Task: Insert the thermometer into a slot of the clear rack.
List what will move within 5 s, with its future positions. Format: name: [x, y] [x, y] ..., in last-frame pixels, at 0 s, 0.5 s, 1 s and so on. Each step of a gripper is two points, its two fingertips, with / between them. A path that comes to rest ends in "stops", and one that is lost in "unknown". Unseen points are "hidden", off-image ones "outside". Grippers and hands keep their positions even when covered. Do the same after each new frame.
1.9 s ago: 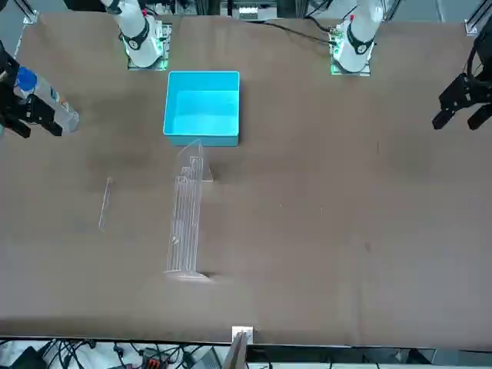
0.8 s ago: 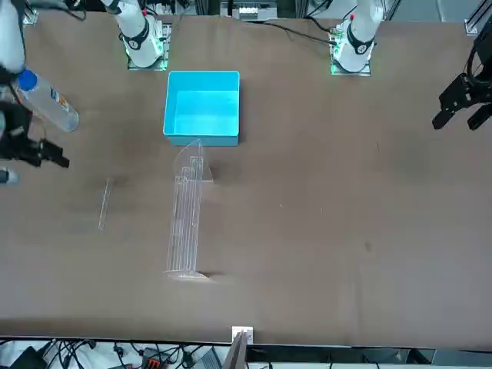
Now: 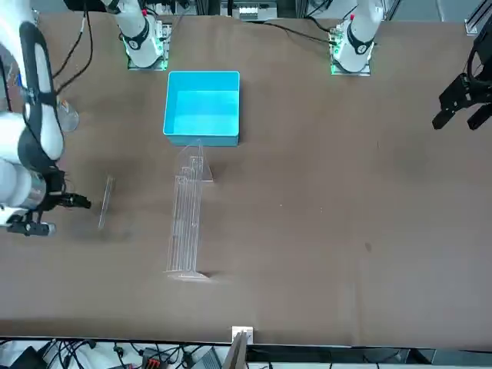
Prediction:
clear glass thermometer: [105, 204] [105, 204] [105, 204] [105, 204] [105, 204] [106, 203] [106, 203] [108, 203] [110, 204] [122, 203] [138, 203]
left gripper: [90, 206]/[68, 204] [102, 211]/[85, 210] [110, 211]/[94, 209] [114, 210]/[99, 208] [115, 209]/[100, 208] [114, 209]/[102, 208] [111, 209]/[106, 208] [111, 209]/[107, 208] [115, 210]/[110, 209] [127, 209]/[122, 208] [143, 210]/[137, 208]

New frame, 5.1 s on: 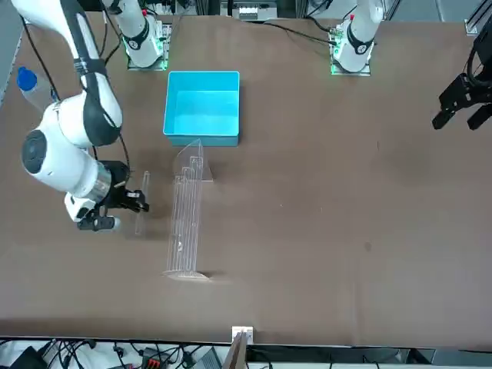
clear glass thermometer: [142, 203] [157, 205] [167, 210] [172, 212] [174, 213] [178, 214] stops
left gripper: [148, 210]/[142, 208] [162, 212]/[157, 211] [173, 217]/[168, 216] [178, 219]/[173, 218] [180, 219]/[175, 218] [183, 220]/[178, 218] [184, 220]/[177, 218] [184, 221]/[174, 220] [175, 221]/[157, 218] [136, 207]/[114, 203] [91, 178]/[63, 174]

